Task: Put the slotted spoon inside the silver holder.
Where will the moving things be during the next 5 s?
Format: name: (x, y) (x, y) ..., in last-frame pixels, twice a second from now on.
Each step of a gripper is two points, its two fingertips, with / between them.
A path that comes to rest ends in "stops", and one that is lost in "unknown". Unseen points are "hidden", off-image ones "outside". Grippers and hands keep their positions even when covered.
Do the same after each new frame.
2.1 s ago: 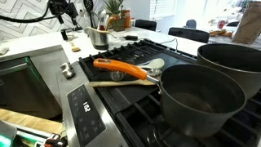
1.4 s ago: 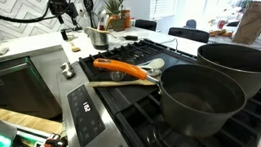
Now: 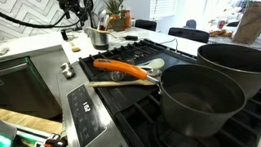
wooden slotted spoon: (97, 30) (97, 30) (97, 30) (97, 30) (97, 30) (97, 30) (96, 27) (90, 18) (82, 10) (81, 8) (90, 11)
gripper: (82, 26)/(69, 20) (91, 28)/(80, 16) (105, 35)/(97, 22) (109, 38)/(103, 25) (109, 39)/(104, 26) (105, 35)/(102, 27) (103, 31)/(101, 25) (97, 22)/(97, 21) (88, 12)/(88, 10) (85, 1)/(85, 0) (93, 3)/(92, 3)

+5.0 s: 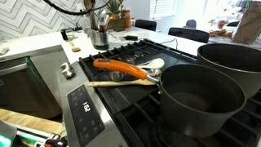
wooden slotted spoon: (90, 11) (92, 17) (91, 18) (91, 19) (91, 18) (90, 18) (90, 19) (87, 23) stops
gripper: (93, 3)/(92, 3) (94, 10)/(93, 10) (93, 10)/(92, 10) (91, 9)/(91, 8) (89, 6)/(89, 6) (89, 7)/(88, 7) (90, 9)/(88, 9) (86, 8)/(80, 6) (78, 4)/(67, 1) (81, 2)/(69, 2) (77, 6)/(67, 6)

